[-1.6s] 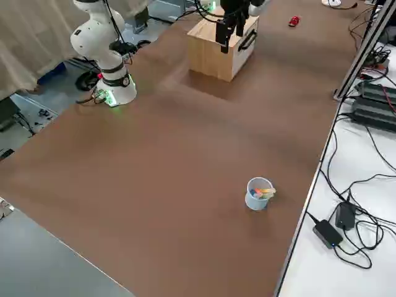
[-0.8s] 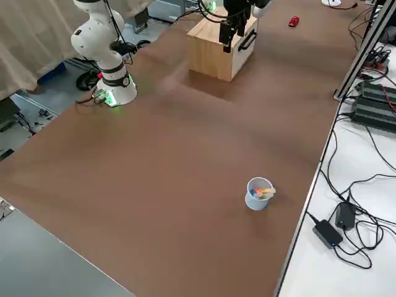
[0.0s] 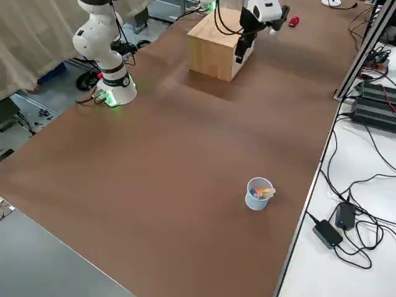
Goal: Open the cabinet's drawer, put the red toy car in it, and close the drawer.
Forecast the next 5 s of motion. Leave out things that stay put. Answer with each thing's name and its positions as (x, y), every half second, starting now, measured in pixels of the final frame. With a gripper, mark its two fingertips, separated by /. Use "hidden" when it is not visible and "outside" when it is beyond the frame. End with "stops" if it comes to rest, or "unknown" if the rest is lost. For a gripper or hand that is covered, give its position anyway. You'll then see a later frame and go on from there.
robot's left gripper: outside outside outside (260, 4)/(262, 2) (261, 12)/(261, 12) stops
robot's right gripper: (240, 62)/(248, 47) (252, 62)/(257, 47) (262, 61)/(267, 44) (262, 55)/(263, 36) (257, 58)/(259, 40) (253, 50)/(256, 32) (249, 55)/(254, 38) (249, 54)/(253, 37) (247, 51)/(251, 34) (245, 51)/(249, 34) (244, 51)/(247, 34)

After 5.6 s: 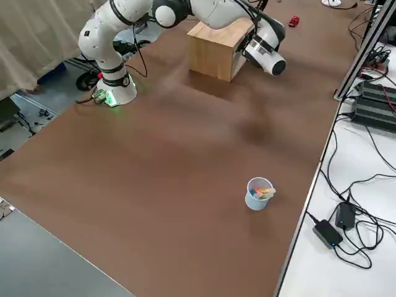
wooden drawer with white front and black handle: (230, 40) (230, 40) (230, 40) (230, 40) (231, 40) (235, 41) (240, 43) (244, 44) (246, 45) stops
robot's right gripper: (245, 47)/(247, 37) (245, 46)/(247, 37) (245, 45)/(247, 39) (245, 45)/(247, 39) (247, 46)/(249, 40) (254, 45)/(255, 41) (258, 46)/(259, 42) (263, 48)/(264, 44) (265, 48)/(266, 44) (267, 49)/(268, 46) (268, 50)/(269, 46)

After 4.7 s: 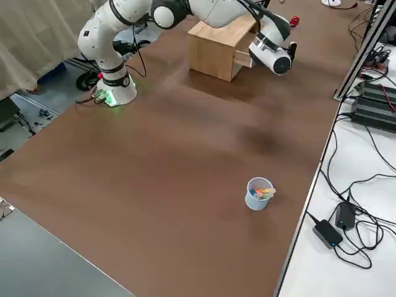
red toy car: (294, 22) (294, 22) (294, 22) (294, 22) (294, 22) (294, 22) (294, 22) (294, 22) (297, 17) (301, 9) (288, 14)
wooden drawer with white front and black handle: (247, 45) (249, 46) (254, 47) stops
robot's left gripper: (261, 14)/(261, 13) (261, 14)/(261, 13) (261, 14)/(261, 13) (270, 8)/(270, 7) outside outside outside (303, 14)/(292, 11) (301, 17)/(295, 15) (309, 4)/(303, 3) (298, 2)/(291, 1)
robot's right gripper: (267, 49)/(268, 46) (269, 51)/(270, 47) (282, 51)/(285, 40) (283, 54)/(289, 36) (284, 62)/(288, 42) (270, 70)/(273, 48) (252, 84)/(256, 64) (245, 81)/(251, 60) (241, 82)/(247, 62) (236, 71)/(244, 53) (227, 65)/(236, 48)

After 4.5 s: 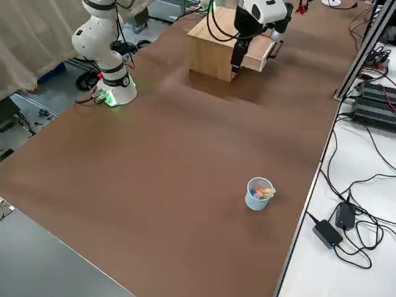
red toy car: (301, 9) (288, 14) (274, 19) (263, 24) (263, 32) (263, 40) stops
robot's left gripper: (309, 4)/(303, 3) (298, 2)/(291, 1) (278, 5)/(271, 3) (269, 20)/(263, 18) (266, 33)/(260, 31) (276, 32)/(264, 28) (281, 11)/(267, 6) outside outside outside outside
robot's right gripper: (236, 71)/(244, 53) (227, 65)/(236, 48) (217, 56)/(227, 40) (215, 56)/(225, 40) (216, 55)/(226, 39) (217, 55)/(227, 39) (218, 54)/(227, 38) (218, 53)/(228, 37) (226, 55)/(234, 39) (257, 61)/(263, 46) (270, 61)/(278, 47)

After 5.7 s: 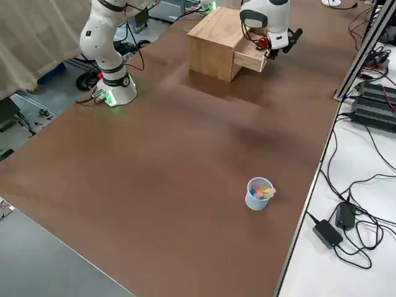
wooden drawer with white front and black handle: (257, 48) (255, 48) (253, 47) (249, 46) (241, 44) (233, 41) (230, 40) stops
robot's right gripper: (273, 58)/(275, 55) (273, 56)/(274, 53) (267, 55)/(269, 54) (262, 53)/(263, 51) (257, 51)/(258, 50) (247, 48)/(248, 46) (241, 46)/(241, 44) (248, 46)/(251, 40) (265, 64)/(275, 51) (259, 79)/(272, 64) (245, 68)/(260, 53)

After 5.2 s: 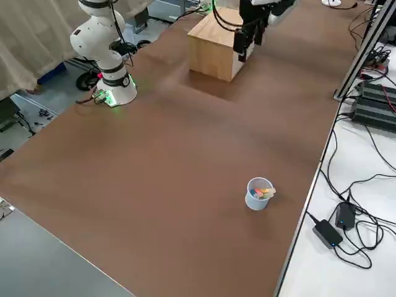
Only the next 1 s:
robot's right gripper: (243, 61)/(257, 45) (230, 49)/(244, 33) (219, 41)/(234, 25)

